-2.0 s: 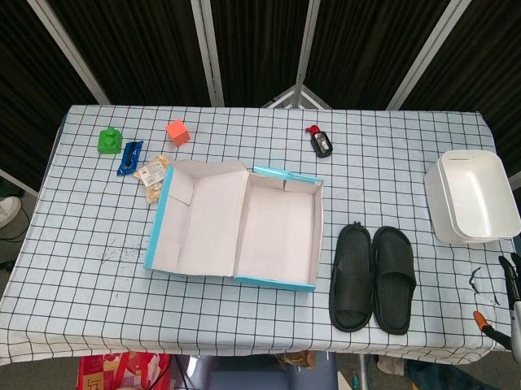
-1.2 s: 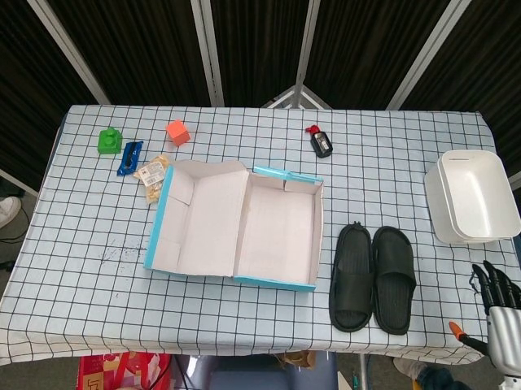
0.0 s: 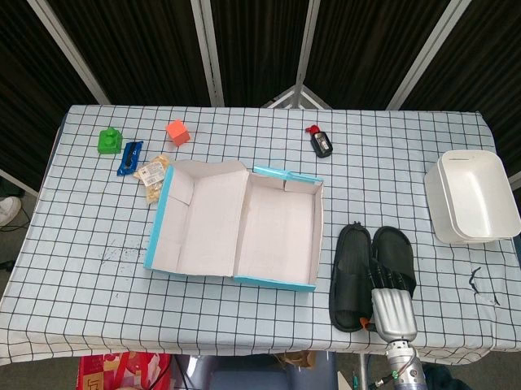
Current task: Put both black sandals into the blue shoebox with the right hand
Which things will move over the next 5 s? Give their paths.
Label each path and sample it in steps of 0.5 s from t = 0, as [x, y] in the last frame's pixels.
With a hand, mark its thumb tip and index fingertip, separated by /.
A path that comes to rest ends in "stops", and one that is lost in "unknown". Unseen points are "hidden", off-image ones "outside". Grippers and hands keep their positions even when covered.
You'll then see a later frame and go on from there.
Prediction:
black sandal: [352, 278] [352, 278] [351, 278] [349, 276] [351, 269] [347, 251] [319, 237] [296, 231] [272, 227] [282, 227] [282, 231]
right robot hand: [362, 319]/[366, 265] [357, 314]/[361, 264] [354, 312]/[358, 266] [354, 311]/[360, 266] [356, 307]/[362, 264] [351, 293]/[361, 251] [326, 281]/[334, 235] [300, 272]/[303, 227] [273, 264]/[282, 220] [283, 261]/[296, 219] [284, 262]/[296, 223]

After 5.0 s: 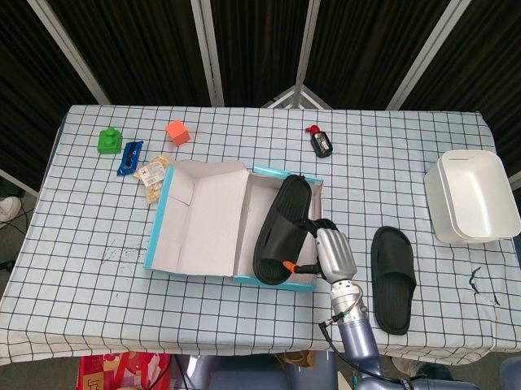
black sandal: [282, 231] [278, 225] [269, 226] [260, 229] [256, 227] [260, 227] [268, 229] [265, 240] [262, 242] [267, 237] [268, 239]
blue shoebox: [237, 225] [237, 225] [237, 225] [237, 225] [236, 225] [239, 226] [245, 227] [242, 233] [239, 236] [243, 232] [243, 232]
right robot hand: [284, 262]/[296, 223] [279, 256]/[290, 217] [270, 256]/[282, 217] [261, 258]/[273, 219] [256, 257]/[268, 219] [264, 259]/[275, 222] [272, 262]/[282, 227] [270, 271]/[278, 235] [268, 274]/[275, 236] [271, 268]/[273, 227] [276, 271]/[275, 223]

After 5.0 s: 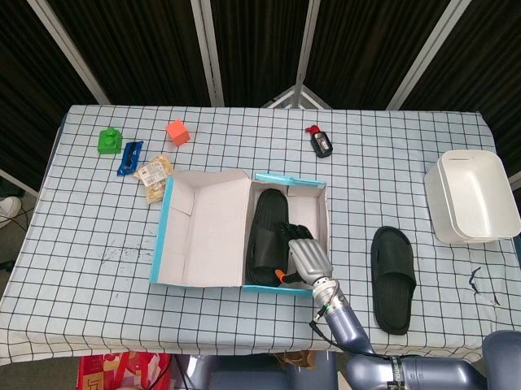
right robot hand: [276, 271]/[275, 223] [275, 277]/[273, 219] [296, 267]/[296, 203] [365, 279]/[370, 213] [394, 289]/[402, 228] [406, 292]/[403, 234] [406, 286]/[400, 232] [405, 280]/[396, 232] [400, 278]/[392, 232] [395, 277]/[388, 232] [391, 274]/[385, 230]

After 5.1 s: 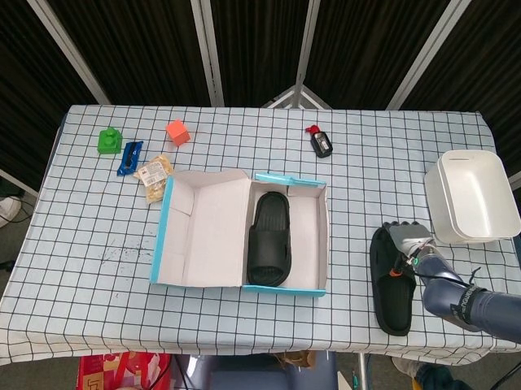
black sandal: [392, 280] [392, 280] [392, 281] [390, 281] [391, 282] [391, 276] [382, 254] [350, 228] [326, 216] [313, 213] [309, 227]
right robot hand: [391, 274]/[384, 230] [389, 272]/[384, 231] [390, 273]/[387, 231] [392, 272]/[388, 231] [393, 274]/[390, 232] [395, 268]/[393, 226] [390, 250]/[391, 208] [364, 231]/[363, 185] [341, 223]/[337, 177] [328, 221]/[323, 177] [322, 235]/[317, 192]

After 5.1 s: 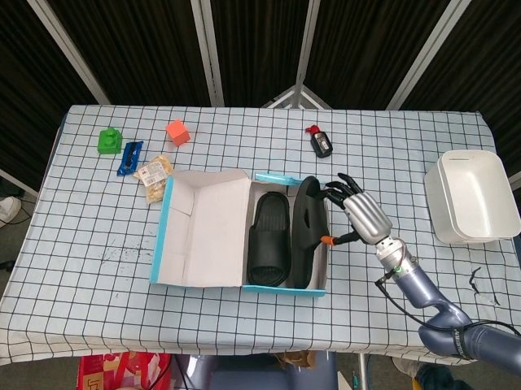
black sandal: [269, 240] [269, 240] [269, 242] [269, 246] [270, 250] [272, 255] [273, 259] [274, 260] [274, 261] [279, 259] [281, 258]
black sandal: [309, 231] [305, 234] [301, 238] [296, 243] [297, 248] [304, 251] [308, 254] [307, 256] [306, 258] [310, 257] [312, 257]
blue shoebox: [243, 232] [243, 233] [243, 235] [245, 238] [246, 242] [246, 247] [247, 252] [247, 253] [247, 254] [253, 253] [255, 252]
right robot hand: [322, 239]/[316, 196] [318, 241]/[311, 200] [313, 244]/[305, 203] [307, 246]/[299, 206] [309, 249]/[298, 210] [318, 251]/[301, 213] [325, 252]/[304, 216] [323, 254]/[304, 216] [321, 256]/[304, 216] [330, 255]/[311, 209] [338, 249]/[323, 205]

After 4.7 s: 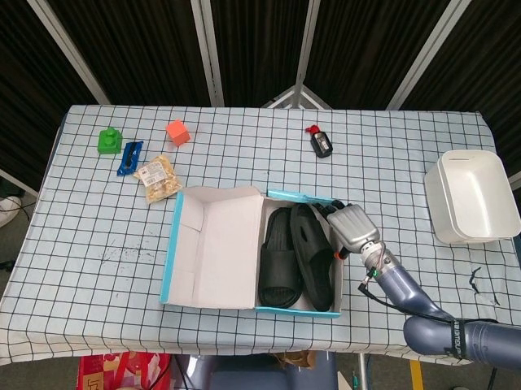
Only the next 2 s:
right robot hand: [335, 255]/[314, 205] [340, 245]/[329, 205] [427, 261]/[425, 226] [477, 281]/[479, 248] [491, 296]/[495, 262]

